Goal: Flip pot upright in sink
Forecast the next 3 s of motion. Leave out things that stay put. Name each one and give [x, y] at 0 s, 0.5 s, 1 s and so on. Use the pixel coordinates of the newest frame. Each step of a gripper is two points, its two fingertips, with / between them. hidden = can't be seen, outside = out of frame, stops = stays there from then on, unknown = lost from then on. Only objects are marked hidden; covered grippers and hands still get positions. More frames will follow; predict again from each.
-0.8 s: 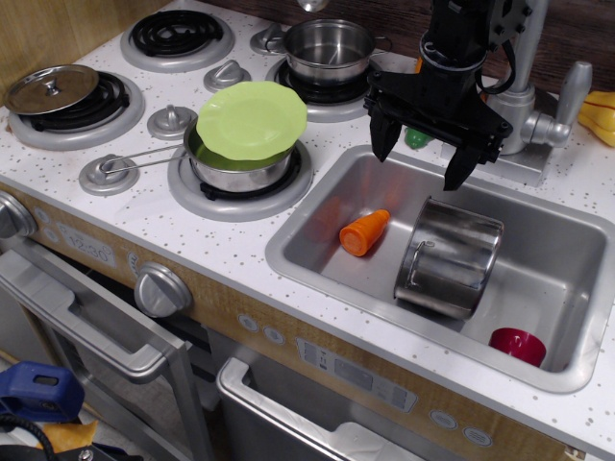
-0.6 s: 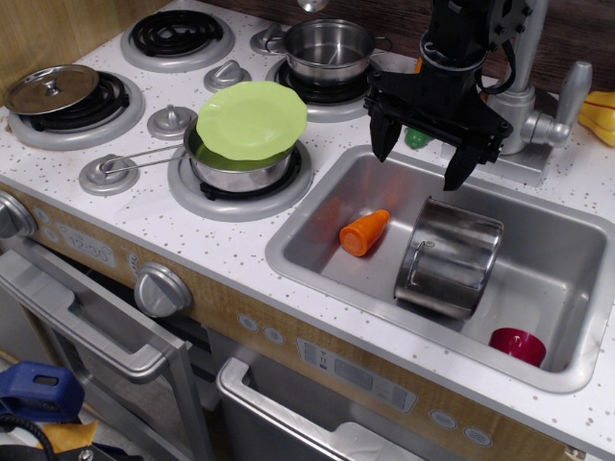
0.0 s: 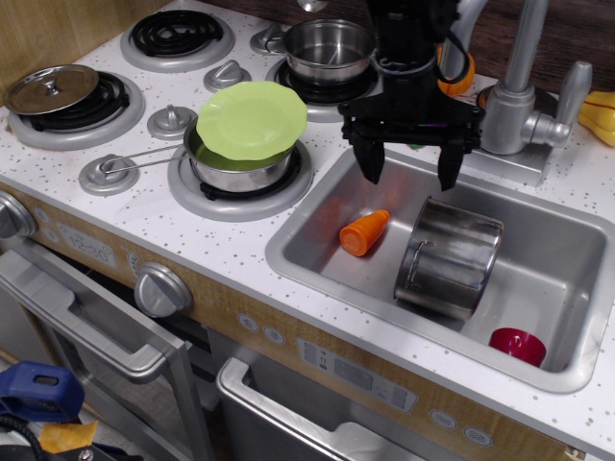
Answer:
tall steel pot: [449, 258] [449, 258] [453, 259] [462, 260] [472, 261] [461, 260] [451, 260]
black robot gripper: [374, 183]/[447, 190] [382, 210]/[450, 207] [403, 231]/[462, 222] [442, 241]/[487, 236] [481, 251]/[511, 249] [472, 245]/[506, 245] [462, 240]/[501, 241]

